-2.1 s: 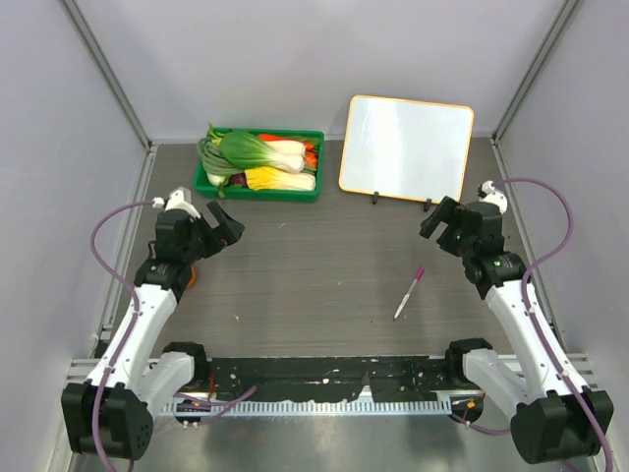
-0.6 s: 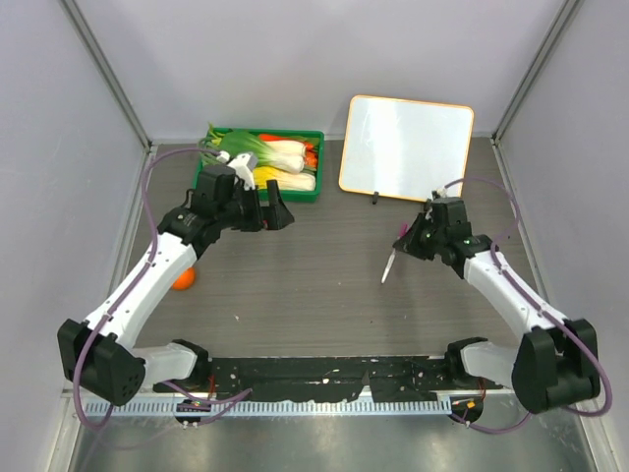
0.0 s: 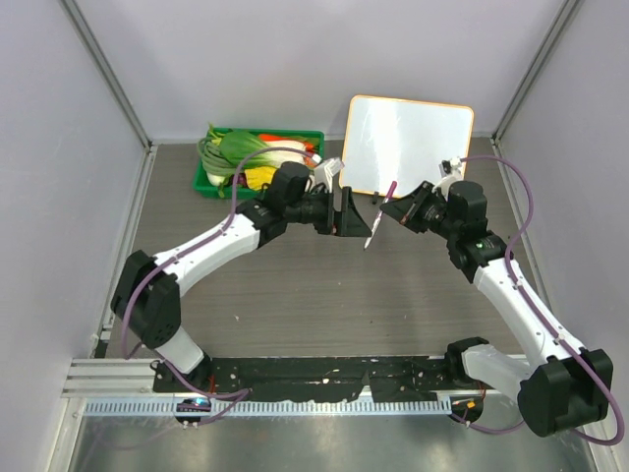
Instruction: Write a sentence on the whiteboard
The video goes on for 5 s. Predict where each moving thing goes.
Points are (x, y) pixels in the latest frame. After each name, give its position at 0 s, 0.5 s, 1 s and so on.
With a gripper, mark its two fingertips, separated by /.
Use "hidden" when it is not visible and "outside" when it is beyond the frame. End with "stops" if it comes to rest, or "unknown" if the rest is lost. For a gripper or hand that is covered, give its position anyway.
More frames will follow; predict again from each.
white marker with magenta cap: (380, 215) (379, 212) (379, 211) (365, 205) (347, 199) (341, 198) (341, 201) (340, 202) (350, 200) (371, 200) (404, 204)
robot's left gripper: (353, 230)/(370, 231) (372, 232)/(378, 232) (374, 236)/(375, 236) (346, 227)/(347, 227) (332, 220)/(332, 220) (330, 225)/(330, 226) (329, 227)/(330, 227) (328, 229)/(329, 229) (318, 221)/(333, 235) (295, 201)/(316, 205) (301, 205)/(328, 199)
robot's right gripper: (383, 208)/(384, 209) (382, 205)/(383, 206) (383, 203)/(385, 204) (368, 191)/(384, 202) (336, 190)/(346, 194) (332, 197)/(336, 199) (325, 210)/(327, 211) (326, 209)/(329, 209) (328, 211)/(330, 211) (358, 201)/(361, 202) (391, 208)/(395, 209)

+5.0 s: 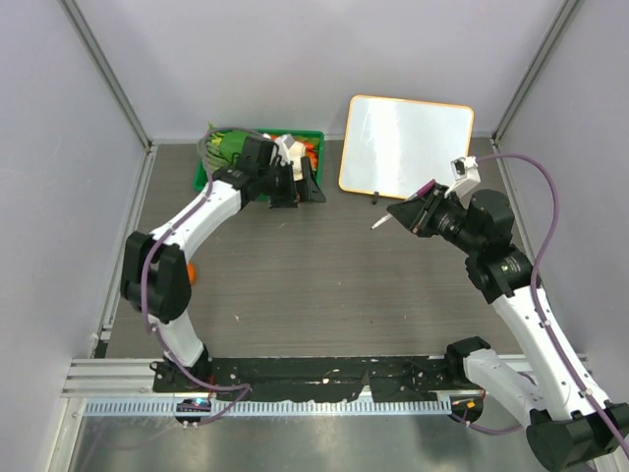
white marker with magenta cap: (404, 204) (420, 210) (424, 210) (424, 210) (424, 210) (423, 210) (425, 213) (428, 217) (428, 224) (425, 230) (423, 235)
orange-framed whiteboard: (406, 148) (406, 148) (406, 148) (406, 148) (406, 149) (403, 151) (395, 173) (379, 201) (358, 222) (336, 237) (338, 254)
robot's left gripper: (299, 205)/(326, 199) (344, 203)/(374, 204) (362, 205)/(390, 210) (368, 204)/(388, 208) (371, 200)/(382, 201) (374, 201)/(375, 201) (365, 220)/(367, 220) (352, 253)/(354, 253) (317, 275)/(319, 275) (302, 294)/(304, 295) (316, 314)/(318, 314)
robot's right gripper: (390, 208)/(394, 208) (408, 214)/(412, 215) (411, 213)/(415, 215) (411, 213)/(415, 214) (411, 213)/(415, 215) (410, 213)/(414, 215) (411, 213)/(415, 215) (414, 217)/(417, 218) (413, 224)/(417, 225) (409, 232)/(413, 233) (409, 236)/(412, 237)

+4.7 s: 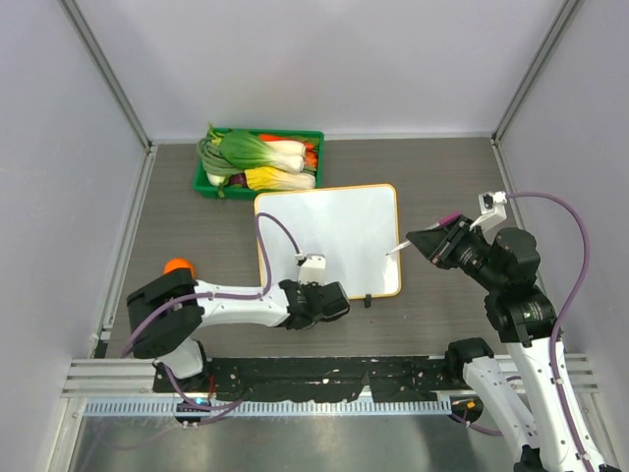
white marker with magenta cap: (424, 233) (422, 237) (420, 239) (417, 236) (414, 234) (411, 230) (396, 223) (374, 219) (361, 216) (363, 215) (367, 217)
orange-framed whiteboard: (328, 244) (348, 264) (348, 265) stops
robot's left gripper: (308, 309)/(310, 309) (323, 328)/(325, 328) (318, 336)/(333, 340) (318, 333)/(347, 343) (326, 301)/(362, 314) (316, 225)/(346, 225) (240, 228)/(257, 212) (256, 231)/(268, 220) (290, 244)/(300, 238) (297, 253)/(299, 252) (283, 266)/(297, 262)
robot's right gripper: (409, 234)/(413, 235) (407, 239)/(411, 240) (406, 240)/(410, 241) (405, 239)/(409, 240) (401, 236)/(405, 237) (400, 232)/(404, 233) (391, 225)/(394, 226) (347, 225)/(350, 225) (349, 219)/(353, 219) stops

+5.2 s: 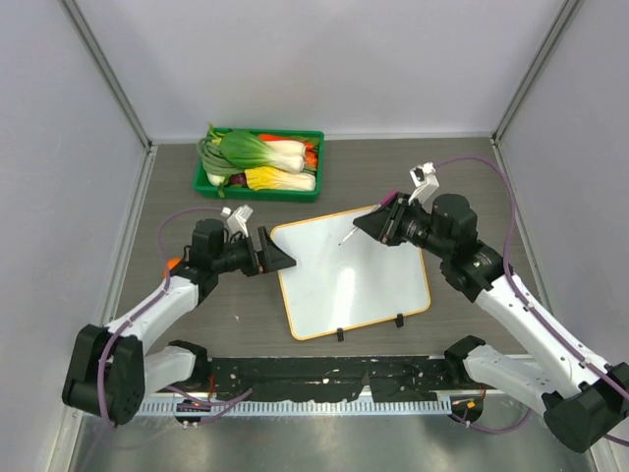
white marker with magenta cap: (369, 217) (387, 236) (406, 254) (391, 256) (382, 251) (377, 241) (375, 240) (375, 242) stops
robot's left gripper: (278, 266)/(295, 261) (266, 268)/(287, 262) (261, 270)/(284, 265) (260, 271)/(283, 266) (262, 264)/(284, 258) (265, 263)/(286, 257) (265, 267)/(286, 261) (263, 271)/(285, 264) (263, 272)/(284, 265) stops
robot's right gripper: (356, 222)/(359, 222) (374, 242)/(377, 241) (390, 256)/(393, 255) (377, 260)/(381, 259) (368, 255)/(372, 254) (364, 244)/(368, 244) (363, 244)/(366, 243) (363, 245)/(367, 244) (361, 245)/(364, 244) stops

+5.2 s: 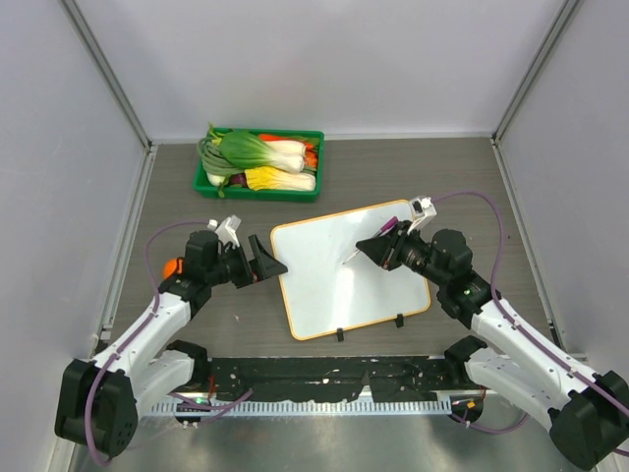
white marker with magenta cap: (371, 241) (368, 243) (360, 238) (353, 228) (345, 223) (336, 226) (328, 228) (325, 227) (325, 230) (325, 238) (325, 243)
robot's left gripper: (267, 275)/(286, 267) (268, 275)/(287, 269) (278, 262)/(293, 259) (284, 252)/(295, 253) (293, 256)/(295, 256) stops
robot's right gripper: (358, 244)/(361, 243) (356, 246)/(359, 245) (348, 242)/(352, 240) (342, 232)/(346, 230) (334, 227)/(338, 225) (323, 231)/(327, 229) (315, 234)/(319, 231) (315, 231)/(320, 229) (316, 234)/(321, 232) (317, 241)/(322, 238) (316, 247)/(320, 245)

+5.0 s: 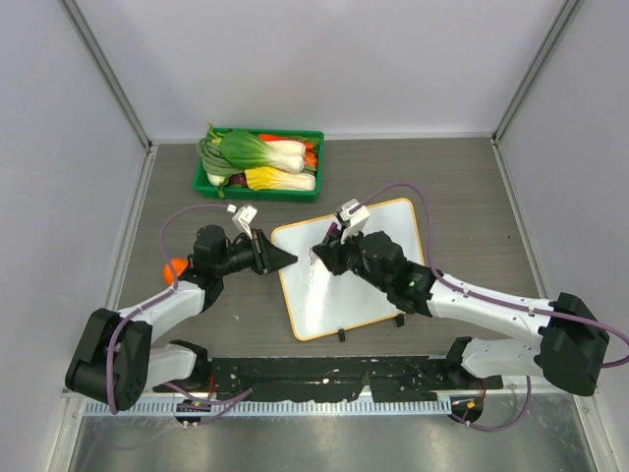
white marker with magenta cap: (324, 243) (327, 240) (330, 237) (332, 236) (330, 239) (329, 242) (331, 241) (333, 238) (330, 235) (336, 230) (339, 229)
robot's right gripper: (316, 247)/(320, 244) (311, 248)/(315, 246) (315, 240)/(319, 238) (323, 237)/(327, 235) (323, 239)/(328, 237) (321, 245)/(326, 243) (325, 244)/(330, 242) (326, 240)/(331, 238) (322, 236)/(327, 235) (327, 233)/(332, 231) (329, 233)/(334, 231)

